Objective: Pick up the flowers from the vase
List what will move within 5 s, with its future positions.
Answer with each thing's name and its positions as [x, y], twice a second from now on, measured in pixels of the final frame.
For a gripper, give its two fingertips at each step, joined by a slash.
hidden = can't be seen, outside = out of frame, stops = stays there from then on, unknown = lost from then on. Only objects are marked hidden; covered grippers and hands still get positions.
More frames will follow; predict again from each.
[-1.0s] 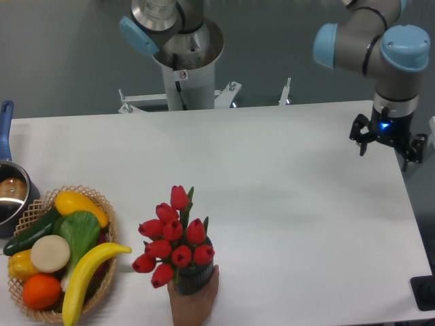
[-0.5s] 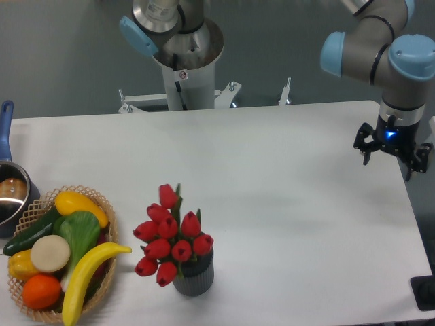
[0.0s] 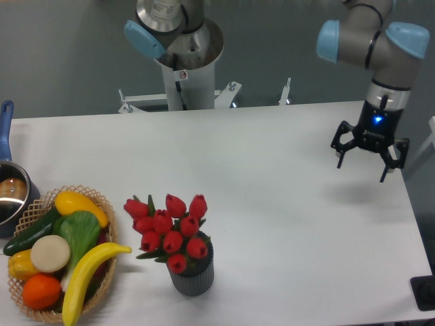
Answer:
red tulip bouquet: [170, 233] [170, 233] [170, 233] [170, 233] [170, 233] [170, 233] [168, 233] [173, 232] [172, 227] [170, 221] [171, 213]
gripper: [381, 178]/[342, 166] [339, 175]/[299, 160] [299, 177]/[261, 159] [258, 209]/[224, 181] [219, 238]/[189, 204] [200, 243]/[172, 207] [182, 233]/[182, 232] [188, 233]/[188, 233] [188, 228]/[188, 228] [183, 225]/[183, 225] [183, 212]/[183, 212]

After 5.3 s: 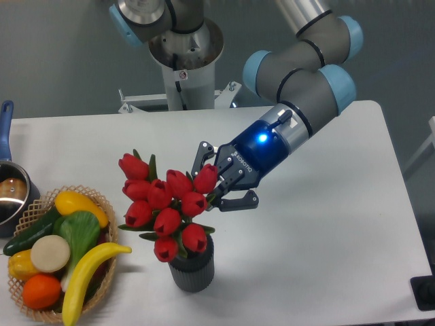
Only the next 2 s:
red tulip bouquet: [171, 207] [175, 195] [223, 189] [310, 194] [377, 197]
gripper: [187, 211]/[187, 211] [189, 198]/[189, 198] [223, 187]/[223, 187] [349, 187]/[349, 187] [380, 187]/[380, 187]

